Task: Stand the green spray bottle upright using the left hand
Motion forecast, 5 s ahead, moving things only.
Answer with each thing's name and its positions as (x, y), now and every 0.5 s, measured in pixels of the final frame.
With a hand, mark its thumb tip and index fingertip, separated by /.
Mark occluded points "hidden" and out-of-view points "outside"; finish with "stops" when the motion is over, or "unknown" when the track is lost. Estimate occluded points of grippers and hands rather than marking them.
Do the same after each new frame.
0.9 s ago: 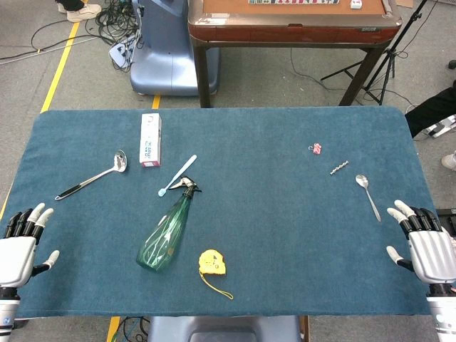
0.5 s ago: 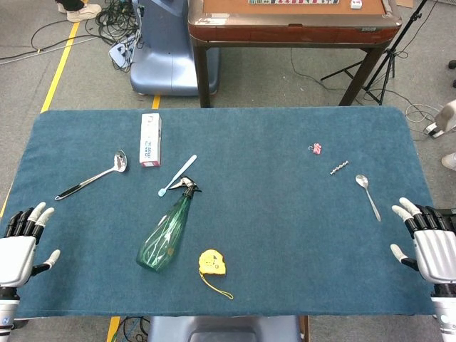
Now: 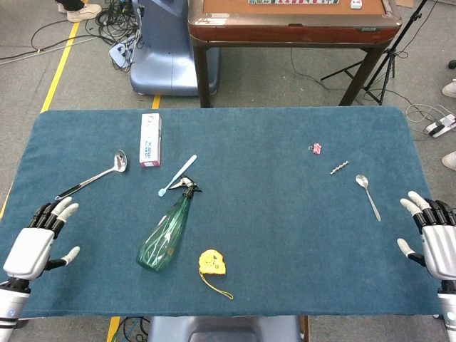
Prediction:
green spray bottle: (168, 228) (168, 228) (168, 228) (168, 228) (168, 228) (163, 217) (155, 210) (151, 208) stops
left robot hand: (78, 248)/(77, 204) (119, 250)/(132, 207) (145, 254)/(162, 214) (165, 264)/(186, 225) (173, 263)/(196, 226) (152, 246)/(170, 207) (135, 234)/(150, 195) (151, 228)/(167, 188) (165, 217)/(172, 183) (174, 210)/(171, 182) (178, 218)/(175, 190)

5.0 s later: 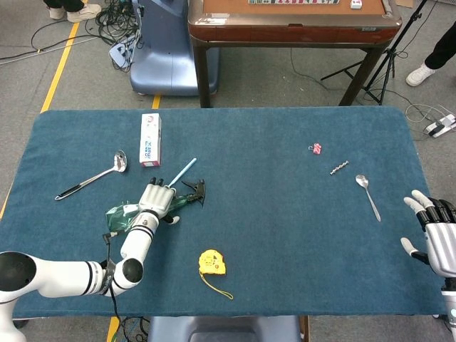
green spray bottle: (150, 209) (148, 206) (151, 203) (163, 194) (167, 191) (166, 191) (162, 192) (152, 195) (160, 200) stops
left robot hand: (178, 218)/(175, 190) (166, 216)/(173, 189) (170, 213)/(176, 185) (177, 202)/(178, 176) (176, 196)/(173, 169) (172, 196)/(167, 168) (164, 200)/(163, 171) (151, 204)/(150, 175) (153, 214)/(154, 180) (149, 214)/(148, 179) (138, 214)/(135, 178)
right robot hand: (403, 239)/(405, 199) (405, 240)/(408, 199) (407, 241)/(411, 200) (405, 241)/(408, 200) (406, 241)/(409, 200) (407, 242)/(411, 200) (409, 242)/(413, 200) (408, 242)/(413, 201) (408, 243)/(413, 202) (410, 244)/(415, 203) (412, 244)/(416, 203)

